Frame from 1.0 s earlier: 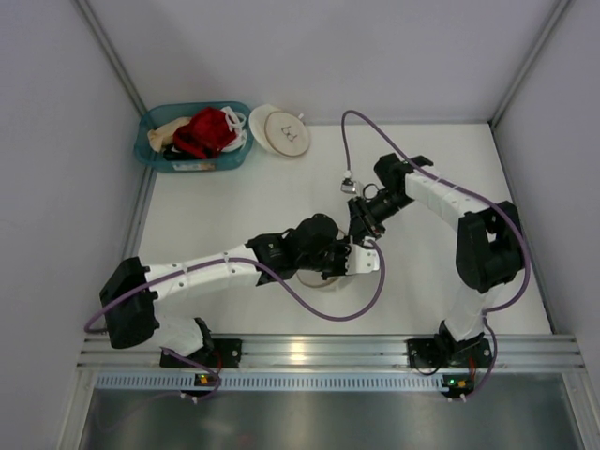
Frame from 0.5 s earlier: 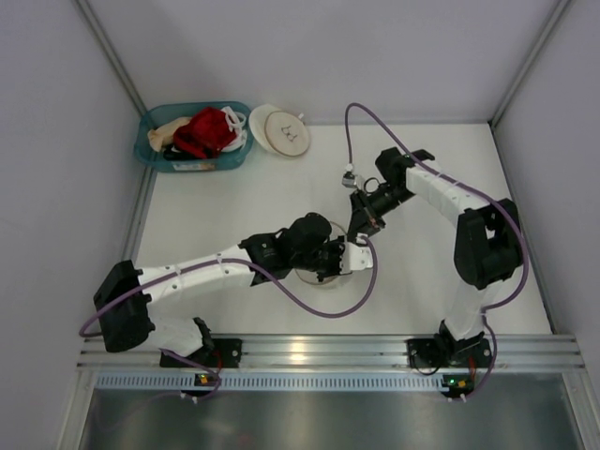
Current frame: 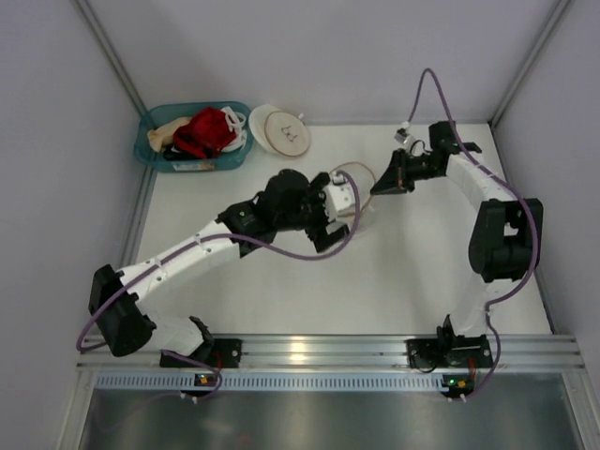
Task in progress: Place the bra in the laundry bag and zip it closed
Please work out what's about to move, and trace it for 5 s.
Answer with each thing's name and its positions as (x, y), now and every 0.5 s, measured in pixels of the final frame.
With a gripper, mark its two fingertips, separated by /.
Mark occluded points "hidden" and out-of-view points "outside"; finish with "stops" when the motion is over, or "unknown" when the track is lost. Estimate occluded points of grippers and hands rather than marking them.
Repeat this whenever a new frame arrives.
round white mesh laundry bag: (351, 199) (444, 144) (454, 142) stops
round white mesh laundry bag: (279, 131) (279, 131) (279, 131) (279, 131) (283, 132) (294, 145) (309, 177) (325, 215) (329, 234) (336, 236) (385, 204)
robot's left gripper: (334, 204)/(346, 238) (267, 170)/(295, 185) (227, 168)/(257, 173) (248, 165)/(270, 165) (266, 145)/(284, 140) (289, 147)/(289, 147) (296, 166)/(296, 166) (305, 206)/(305, 206) (308, 224)/(308, 224) (304, 224)/(308, 220) (280, 218)/(296, 220)
robot's right gripper: (372, 193)/(372, 193) (450, 142)/(454, 149) (455, 132)/(470, 146) (461, 167)/(496, 161) (458, 174)/(492, 171) (446, 175)/(469, 175) (408, 182)/(423, 179) (371, 195)/(381, 194) (351, 214)/(356, 209) (352, 229)/(352, 229) (381, 220)/(381, 220)

